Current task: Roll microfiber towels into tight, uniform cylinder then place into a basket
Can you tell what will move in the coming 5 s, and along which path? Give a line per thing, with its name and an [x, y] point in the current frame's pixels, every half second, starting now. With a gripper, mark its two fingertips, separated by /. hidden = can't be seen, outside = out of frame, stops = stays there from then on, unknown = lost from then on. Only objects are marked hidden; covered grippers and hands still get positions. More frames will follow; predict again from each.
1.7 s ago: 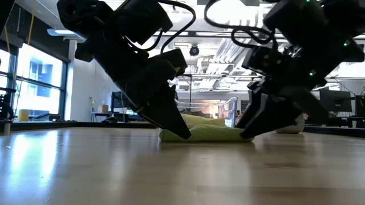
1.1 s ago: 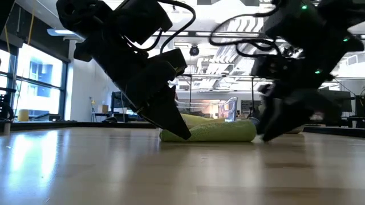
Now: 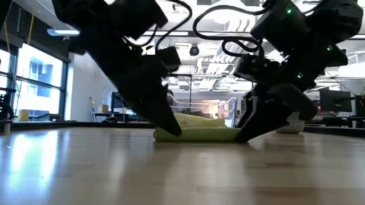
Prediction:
light green microfiber towel: [201, 134] [200, 133] [200, 131] [203, 132] [208, 131] [208, 132] [204, 132] [203, 131] [204, 132] [204, 134] [206, 134]
left gripper: [179, 135]/[177, 133] [177, 136]/[175, 127] [176, 138]/[173, 121] [187, 138]/[184, 134] [188, 136]/[184, 134] [188, 136]/[184, 134] [186, 135]/[182, 132] [176, 117]/[177, 115] [174, 117]/[177, 113] [179, 136]/[182, 127] [187, 136]/[185, 132]
right gripper: [237, 141]/[237, 129] [233, 139]/[234, 130] [229, 137]/[232, 132] [233, 135]/[235, 131] [255, 122]/[249, 118] [246, 127]/[238, 122] [243, 137]/[235, 127] [238, 141]/[235, 130] stops

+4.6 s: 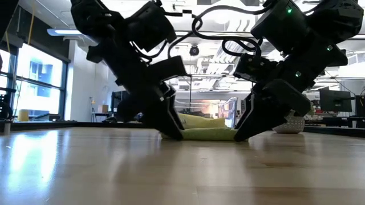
left gripper: [180, 140]/[183, 130] [189, 135]/[186, 133] [184, 133]/[179, 131] [185, 133]/[179, 131] [186, 133]/[180, 132] [173, 118]/[170, 112] [163, 106]/[164, 97] [159, 116]/[170, 114] [167, 134]/[174, 122] [173, 134]/[178, 124] [171, 139]/[170, 132]
right gripper: [236, 140]/[235, 130] [238, 139]/[237, 131] [253, 109]/[247, 108] [251, 122]/[246, 117] [249, 136]/[246, 126] [244, 138]/[243, 131] [239, 139]/[241, 134] [238, 139]/[241, 135] [236, 139]/[240, 135] [236, 139]/[240, 135] [240, 140]/[241, 134]

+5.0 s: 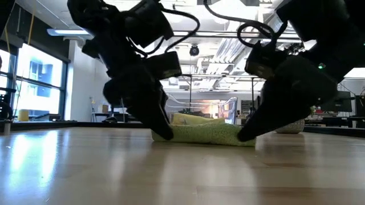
light green microfiber towel: [204, 134] [201, 134] [198, 134] [197, 134] [196, 135] [196, 135] [198, 135] [201, 134] [206, 133] [206, 134] [202, 136]
left gripper: [171, 139]/[170, 132] [165, 138]/[163, 133] [159, 137]/[155, 134] [150, 133]/[145, 133] [140, 130]/[136, 132] [137, 128]/[137, 130] [141, 128]/[154, 126] [153, 130]/[164, 126] [168, 132]/[170, 129] [177, 132]/[173, 130] [176, 130]/[172, 129]
right gripper: [240, 140]/[241, 134] [247, 126]/[241, 121] [252, 118]/[240, 113] [248, 128]/[242, 121] [244, 138]/[244, 129] [242, 144]/[245, 134] [243, 143]/[246, 136] [248, 130]/[250, 124] [257, 108]/[256, 103] [259, 105]/[256, 98] [251, 131]/[249, 118]

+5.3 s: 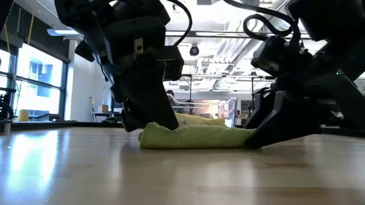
light green microfiber towel: [200, 137] [199, 135] [198, 133] [203, 135] [209, 135] [206, 134] [199, 135] [194, 133] [191, 133] [194, 137] [200, 135]
left gripper: [175, 129]/[171, 129] [170, 123]/[172, 120] [164, 117]/[174, 111] [168, 140]/[169, 128] [175, 139]/[171, 135] [175, 138]/[171, 134] [175, 134]/[172, 130] [169, 116]/[173, 110] [164, 108]/[173, 99] [165, 139]/[168, 127] [176, 139]/[173, 134]
right gripper: [246, 146]/[244, 130] [246, 142]/[247, 132] [245, 139]/[250, 134] [252, 134]/[255, 129] [275, 120]/[266, 113] [274, 119]/[257, 109] [248, 147]/[244, 131] [241, 140]/[242, 131] [236, 135]/[241, 132] [237, 135]/[242, 132] [252, 123]/[246, 116]

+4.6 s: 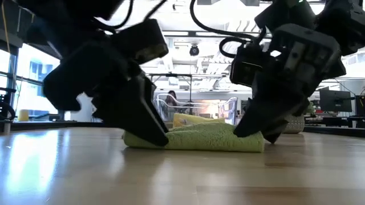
light green microfiber towel: [195, 138] [201, 135] [203, 135] [198, 137] [198, 133] [198, 133] [199, 133] [199, 132] [197, 131] [195, 131] [200, 96]
left gripper: [165, 145]/[168, 133] [177, 138]/[173, 134] [181, 136]/[176, 133] [180, 135]/[175, 132] [178, 118]/[179, 115] [176, 127]/[179, 120] [181, 134]/[180, 129] [178, 121]/[175, 117] [167, 103]/[165, 96] [156, 85]/[154, 75] [147, 50]/[145, 36]
right gripper: [237, 136]/[242, 132] [251, 124]/[243, 117] [245, 129]/[231, 121] [238, 143]/[226, 131] [226, 139]/[223, 131] [218, 136]/[221, 131] [221, 116]/[221, 113] [217, 109]/[217, 106] [205, 119]/[207, 116] [193, 130]/[197, 125] [196, 94]/[200, 91]

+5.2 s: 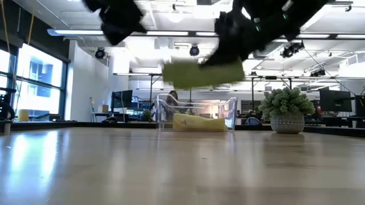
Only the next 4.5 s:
light green microfiber towel: [204, 73] [205, 78] [206, 102] [206, 118] [208, 121] hidden hidden hidden hidden hidden
left gripper: [144, 31]/[141, 16] [152, 48]/[153, 38] [152, 59]/[155, 51] [152, 66]/[156, 60] [151, 67]/[155, 60] [149, 69]/[153, 63] [148, 66]/[152, 59] [147, 59]/[151, 50] [143, 52]/[145, 41] [142, 49]/[143, 37]
right gripper: [200, 67]/[205, 65] [202, 72]/[205, 69] [198, 100]/[201, 98] [197, 116]/[200, 114] [200, 118]/[203, 115] [209, 94]/[206, 88] [274, 69]/[256, 60] [345, 61]/[326, 64] outside outside

